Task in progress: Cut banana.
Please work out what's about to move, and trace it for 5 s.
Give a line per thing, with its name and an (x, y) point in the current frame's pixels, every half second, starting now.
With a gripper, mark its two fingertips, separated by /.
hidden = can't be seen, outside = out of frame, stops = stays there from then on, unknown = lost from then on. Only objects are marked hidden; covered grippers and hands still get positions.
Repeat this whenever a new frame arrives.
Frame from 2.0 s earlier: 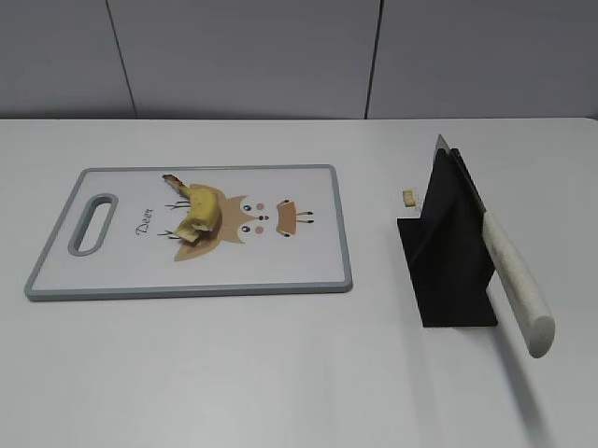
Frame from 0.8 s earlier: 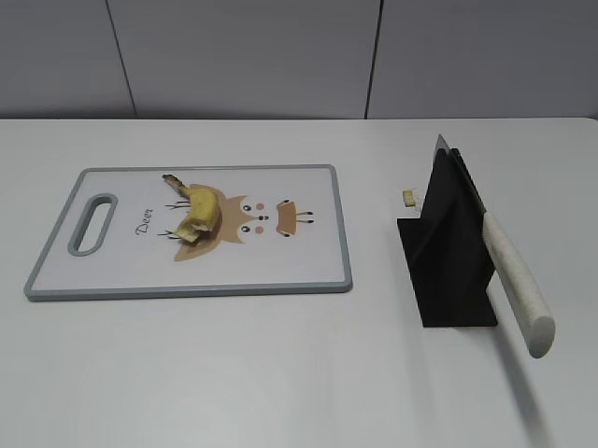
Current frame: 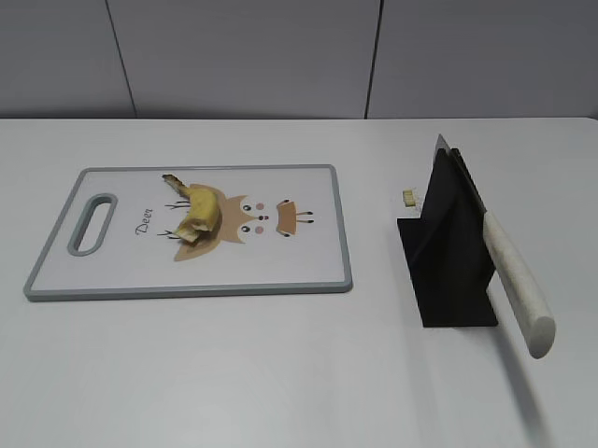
white-handled kitchen knife: (495, 245) (495, 245) (495, 245) (495, 245) (495, 245) (495, 245) (495, 245) (497, 244) (501, 237) (515, 201) (502, 151)
robot's right gripper: outside outside (582, 236)/outside (537, 257)/outside (498, 286)/(561, 284) (473, 291)/(531, 290) (486, 293)/(518, 292) (492, 294)/(511, 293) (497, 288)/(516, 286) (517, 248)/(538, 248) (528, 179)/(549, 179)

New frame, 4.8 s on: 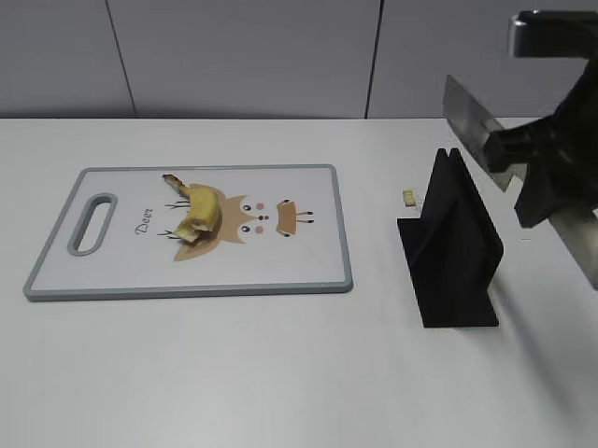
white-handled kitchen knife: (523, 179) (470, 110) (399, 77) (309, 87) (242, 113) (219, 126) (215, 124) (226, 138) (240, 167) (242, 180) (244, 182)
robot's left gripper: outside outside outside outside (57, 37)/(56, 84) (108, 102)/(105, 142) (111, 119)/(111, 123) (134, 142)/(134, 144) (147, 169)/(147, 171) (153, 187)/(153, 189) (155, 194)/(155, 196)
robot's right gripper: (526, 221)/(547, 221) (513, 147)/(530, 140) (466, 123)/(472, 110) (370, 108)/(371, 96) (303, 136)/(303, 125) (286, 146)/(286, 136) (285, 140)/(285, 130) (295, 162)/(297, 152) (299, 187)/(301, 177) (302, 192)/(304, 183) (301, 202)/(303, 192)

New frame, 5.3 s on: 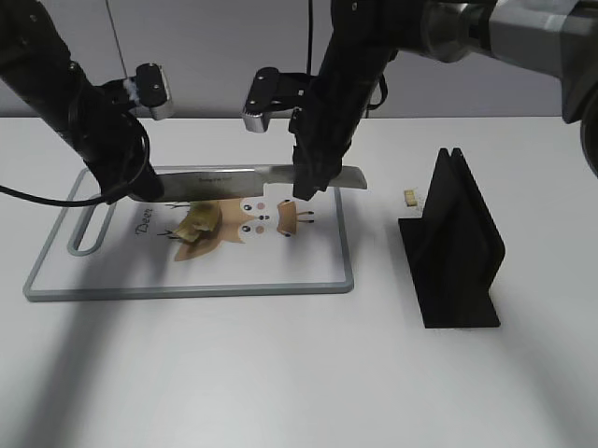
white-handled kitchen knife: (246, 183) (248, 187) (249, 198) (249, 203) (245, 202) (240, 199) (234, 143) (236, 110) (247, 72) (277, 3) (346, 20)
partial yellow banana: (196, 209) (196, 208) (195, 203) (194, 203) (191, 212) (186, 226) stops
deer-print cutting board: (196, 232) (196, 232) (196, 232) (196, 232) (192, 239) (187, 248) stops
robot's left gripper: (157, 192)/(157, 194) (161, 197)/(161, 199) (164, 208)/(164, 211) (161, 217)/(161, 220) (160, 213)/(160, 216) (148, 215)/(148, 217) (135, 148)/(135, 150) (118, 94)/(121, 128) outside/(94, 15) outside outside
robot's right gripper: (301, 193)/(303, 183) (303, 198)/(305, 188) (303, 221)/(305, 212) (302, 229)/(304, 220) (302, 231)/(304, 222) (300, 224)/(302, 215) (301, 152)/(303, 141) (303, 122)/(303, 112) (313, 87)/(315, 76) (333, 8)/outside (350, 53)/(365, 51)

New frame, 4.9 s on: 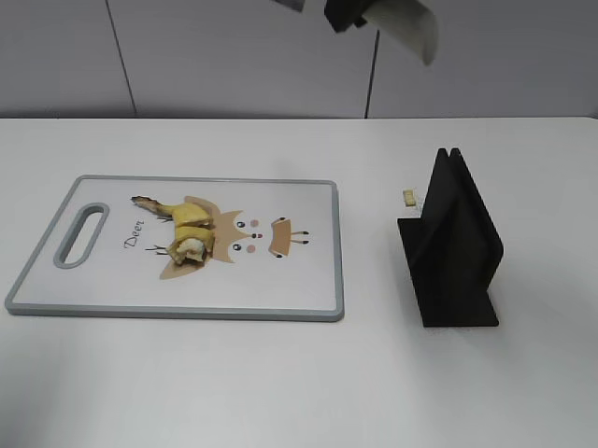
white-handled kitchen knife: (327, 7) (405, 59) (491, 109) (535, 148) (525, 158) (503, 179) (492, 204) (490, 220) (489, 231) stops
robot's right gripper: (338, 20)/(352, 18) (398, 106)/(416, 106) (517, 144)/(539, 146) (542, 187)/(564, 189) (514, 191)/(535, 192) (496, 211)/(516, 211) (486, 237)/(505, 236) (481, 245)/(508, 244) (464, 228)/(527, 225) (498, 199)/(563, 183) (514, 260)/(573, 240)

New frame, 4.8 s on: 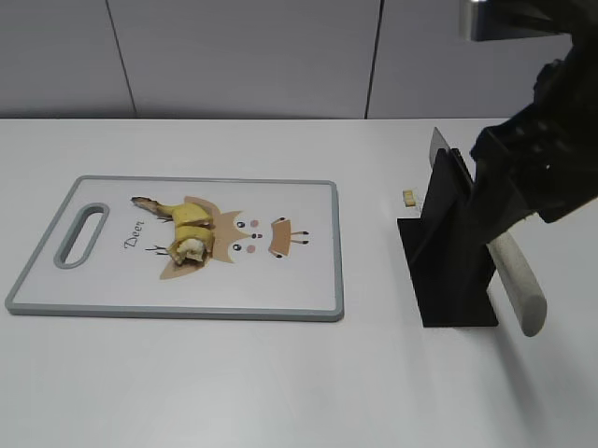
robot's right gripper: (478, 228)/(539, 215) outside outside outside stops

